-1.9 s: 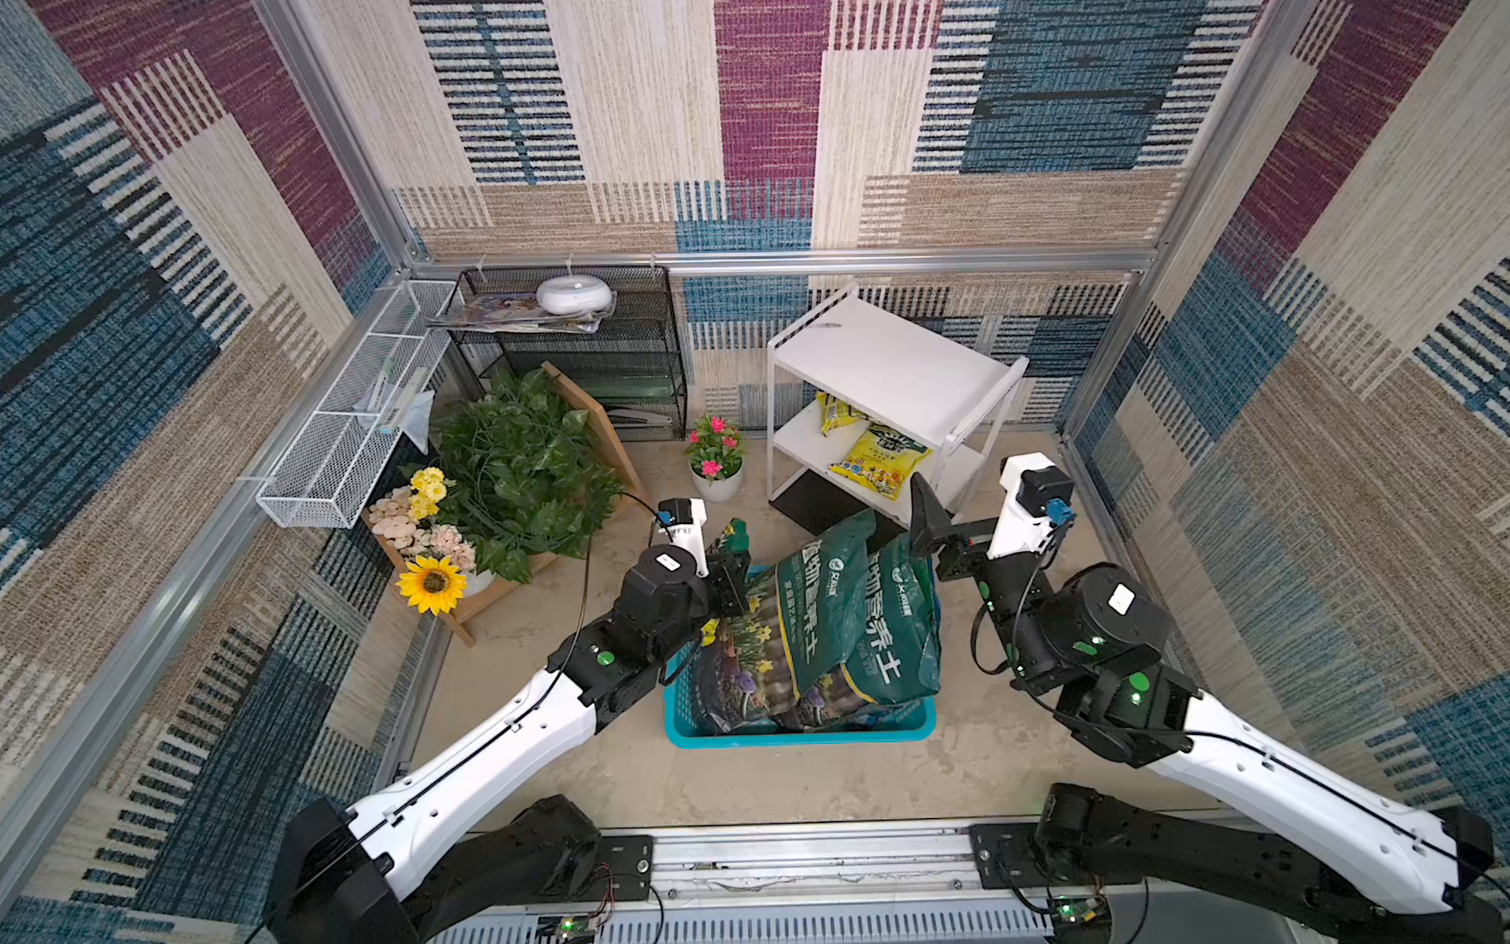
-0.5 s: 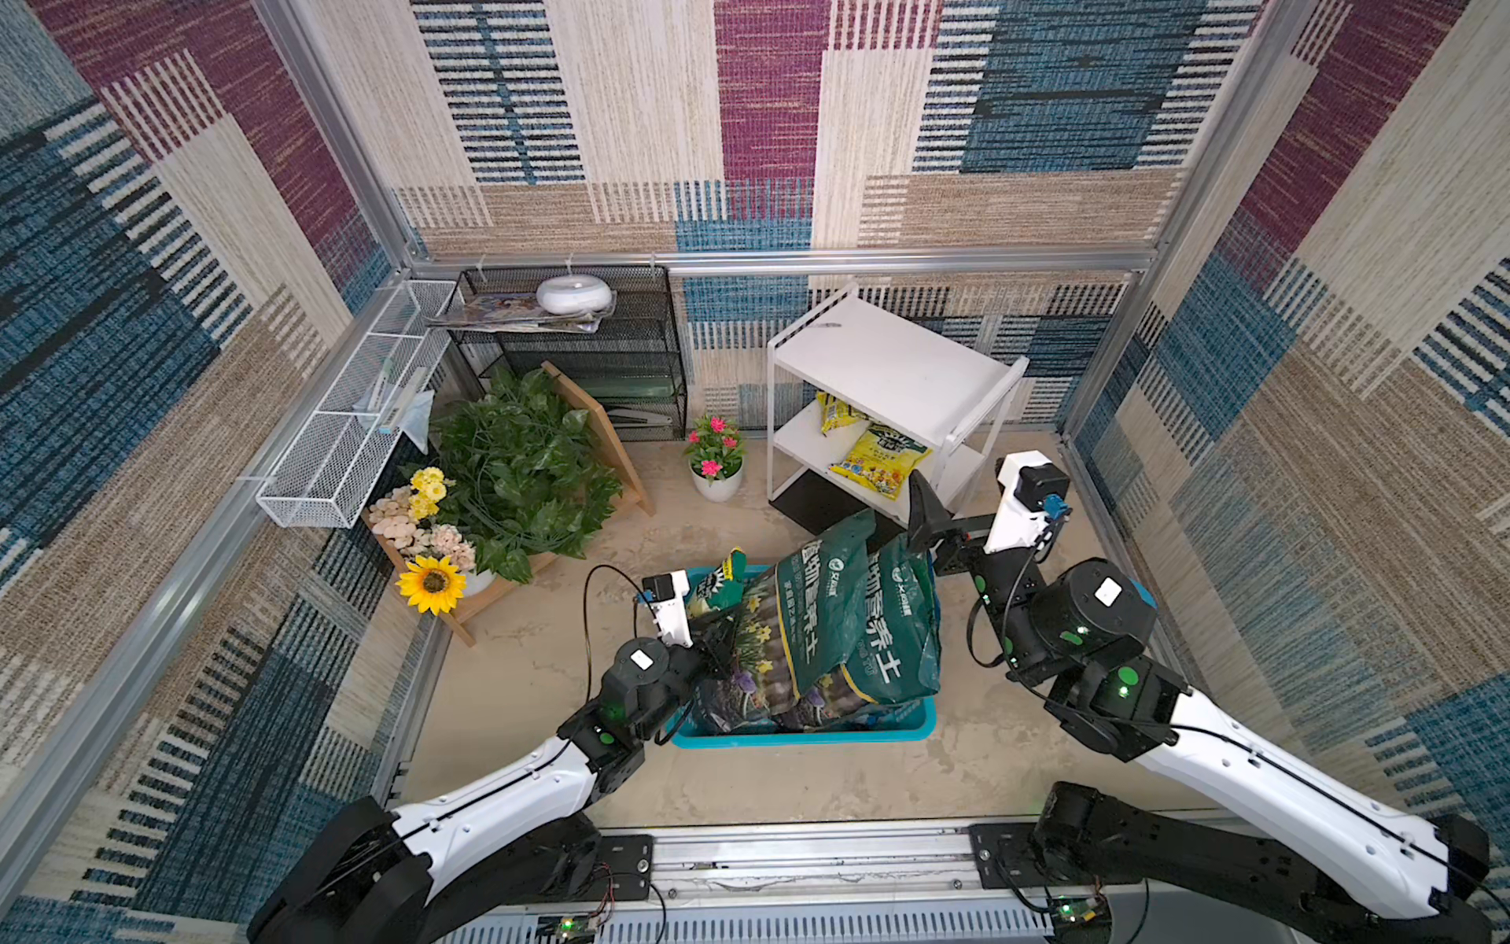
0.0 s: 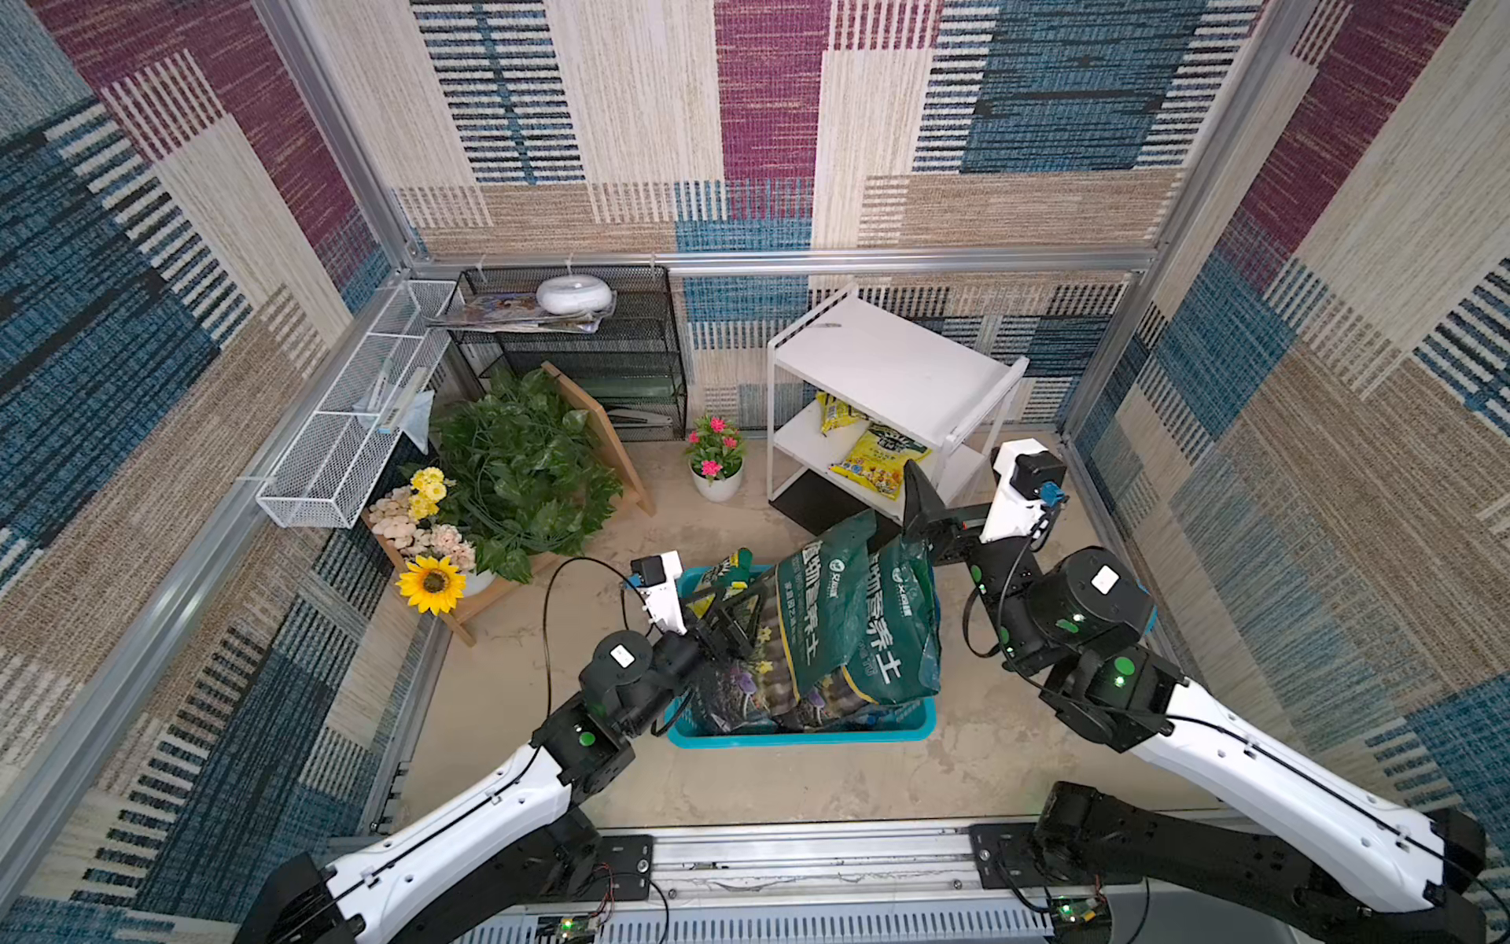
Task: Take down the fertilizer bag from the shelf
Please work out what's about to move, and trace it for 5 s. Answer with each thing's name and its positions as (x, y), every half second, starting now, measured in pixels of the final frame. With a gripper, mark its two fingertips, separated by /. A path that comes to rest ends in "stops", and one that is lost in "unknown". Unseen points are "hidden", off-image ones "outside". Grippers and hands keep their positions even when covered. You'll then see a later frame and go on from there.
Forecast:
robot's left gripper: (724, 587)/(764, 588) (771, 497)/(808, 491) (809, 450)/(832, 431) (816, 445)/(837, 421) (822, 446)/(842, 424) (832, 439)/(850, 416) (835, 426)/(849, 408) (831, 431)/(837, 424) (854, 424)/(874, 401) (874, 418)/(887, 403) (866, 410)/(868, 409)
robot's right gripper: (910, 463)/(992, 452) (922, 418)/(1010, 409) (945, 412)/(1031, 406) stops

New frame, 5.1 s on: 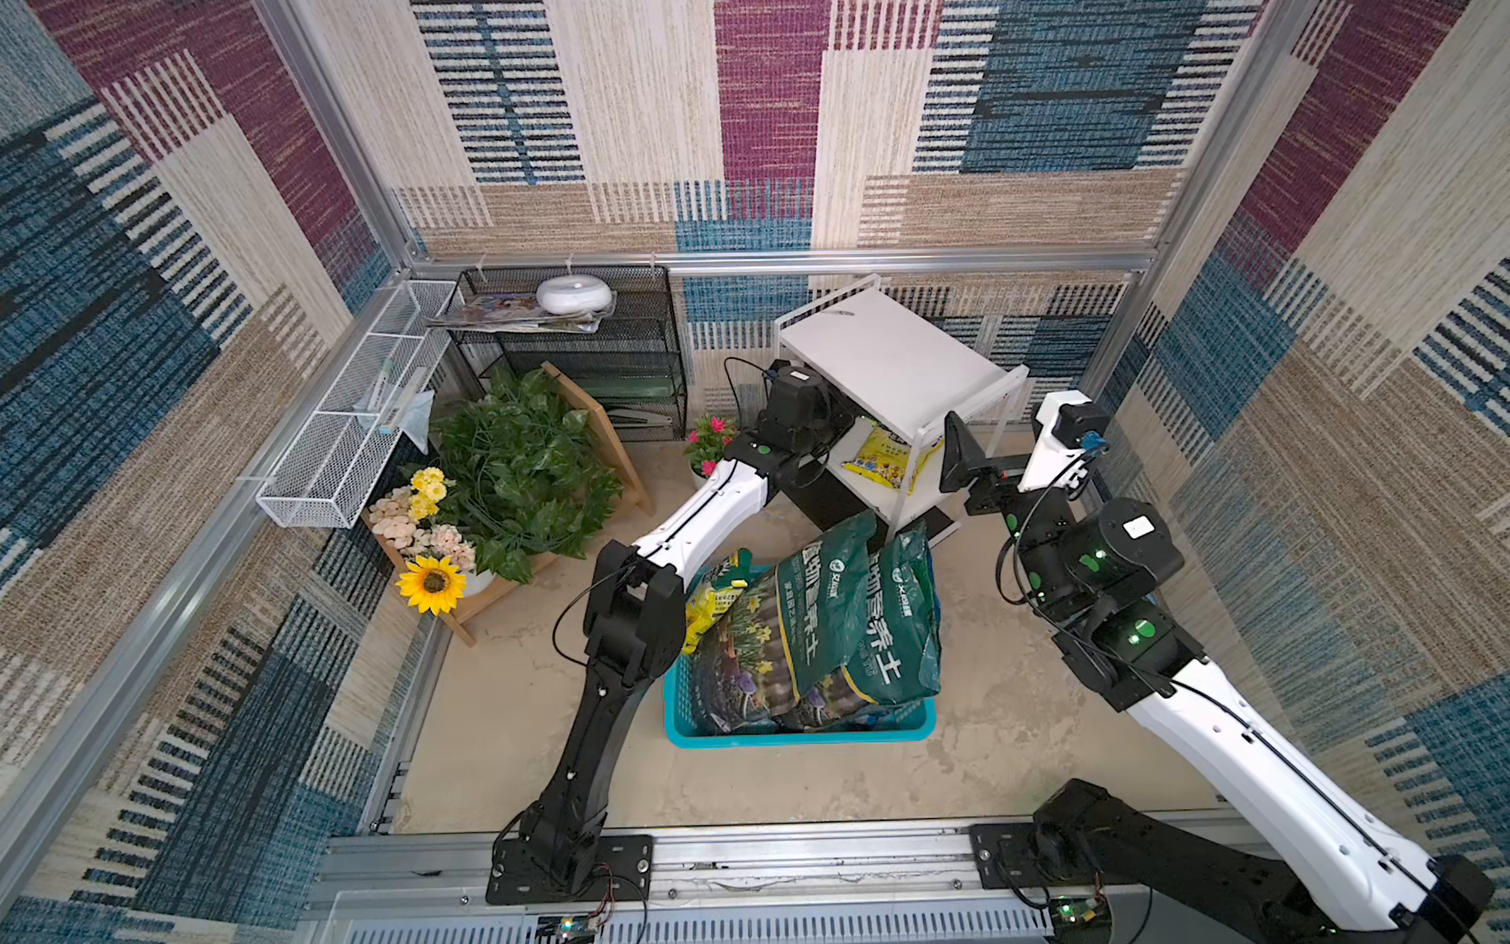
yellow and green fertilizer packet: hidden (819, 422) (743, 533) (727, 616) (734, 635) (734, 637) (729, 643) (731, 654) stops
robot's left gripper: (855, 404)/(857, 403) (806, 420)/(807, 419) (732, 522)/(733, 521) (722, 614)/(723, 614) (731, 638)/(732, 637) (733, 636)/(744, 624) (700, 636)/(701, 635) (703, 671)/(704, 670) (676, 672)/(677, 670) (717, 547)/(744, 531) (824, 437)/(849, 418)
robot's right gripper: (950, 415)/(1032, 408) (944, 417)/(1026, 409) (942, 419)/(1022, 410) (946, 423)/(1025, 413) (951, 432)/(1028, 421) (947, 434)/(1024, 422) (949, 434)/(1025, 423) (946, 435)/(1022, 423) (942, 435)/(1018, 424) (955, 419)/(1033, 418) (1042, 416)/(1120, 429)

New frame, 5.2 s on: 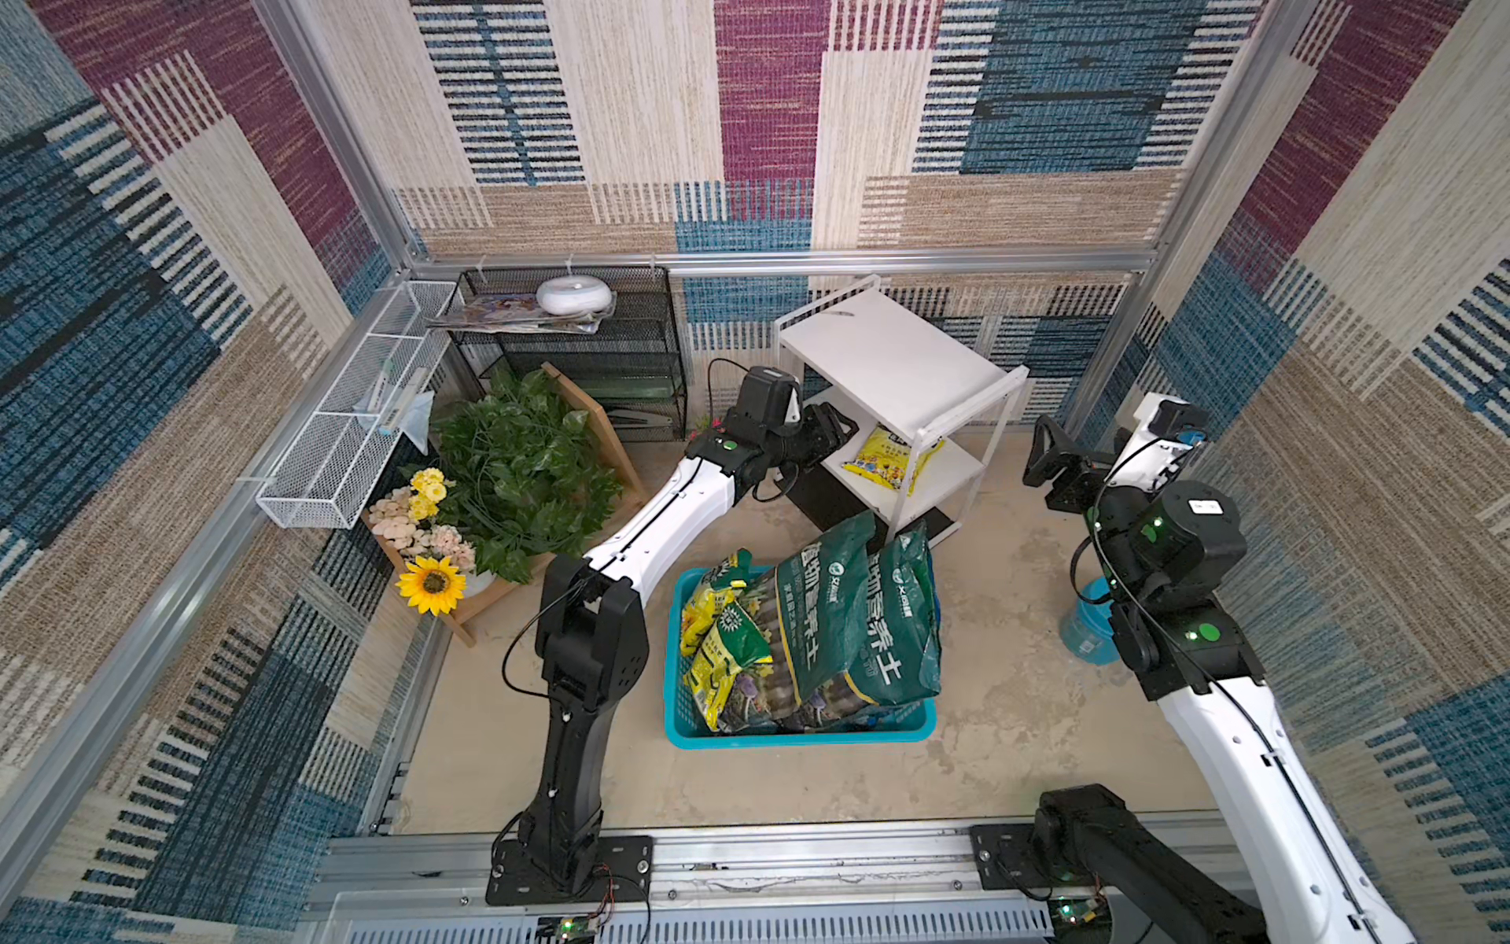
yellow fertilizer packet: (890, 455) (890, 455) (890, 455) (894, 458) (894, 458) (897, 458) (897, 458) (901, 458) (906, 458) (877, 456) (829, 460)
robot's left gripper: (830, 446)/(857, 426) (833, 460)/(860, 439) (845, 460)/(870, 441) (860, 456)/(860, 456) (846, 466)/(865, 452) (842, 479)/(864, 461) (844, 479)/(865, 462) (855, 474)/(875, 457) (866, 468)/(867, 467) (838, 445)/(840, 443) (814, 432)/(816, 430)
robot's right gripper: (1041, 417)/(1116, 430) (1025, 419)/(1097, 430) (1023, 417)/(1094, 428) (1023, 417)/(1095, 426) (1022, 417)/(1093, 426) stops

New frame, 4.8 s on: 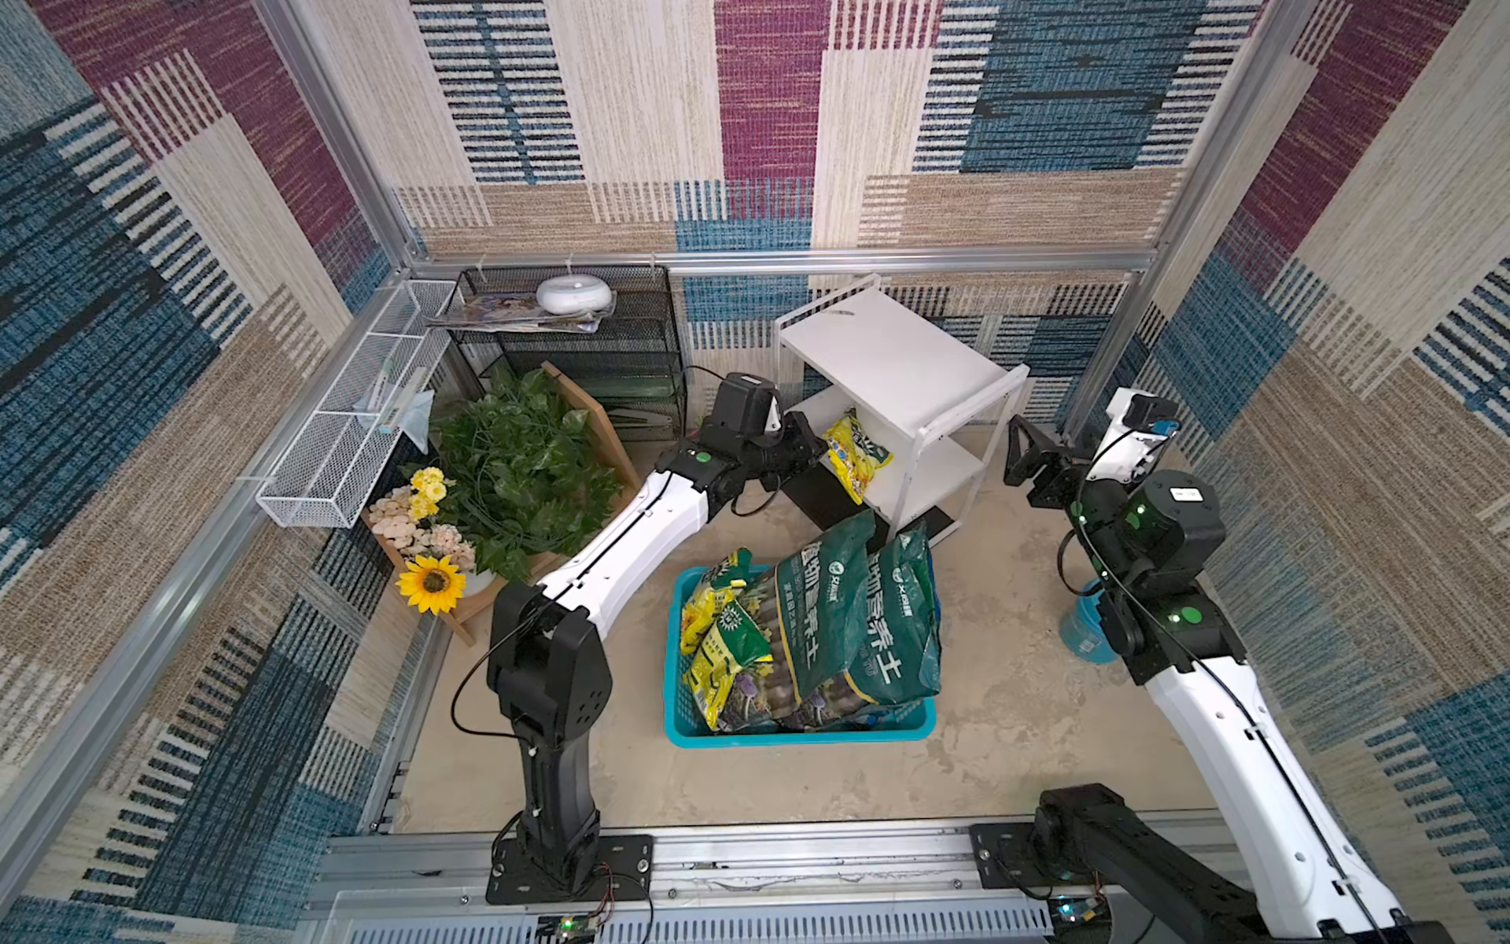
yellow fertilizer packet: (859, 455) (790, 469) (781, 536) (771, 602) (759, 621) stops
robot's left gripper: (825, 446)/(826, 445) (789, 427)/(791, 426) (780, 494)/(782, 493) (775, 567)/(778, 567) (763, 600)/(766, 600) (769, 594)/(772, 594) (795, 598)/(797, 598) (772, 610)/(796, 607) (781, 520)/(848, 519) (620, 532)/(693, 531) (565, 584)/(628, 575)
robot's right gripper: (1014, 419)/(1083, 427) (1013, 419)/(1081, 427) (1009, 420)/(1076, 427) (1011, 421)/(1078, 427) (1013, 423)/(1079, 429) (1013, 424)/(1079, 429) (1015, 425)/(1081, 429) (1012, 425)/(1078, 430) (1035, 427)/(1106, 442) (1035, 563)/(1102, 592) (1036, 568)/(1101, 598)

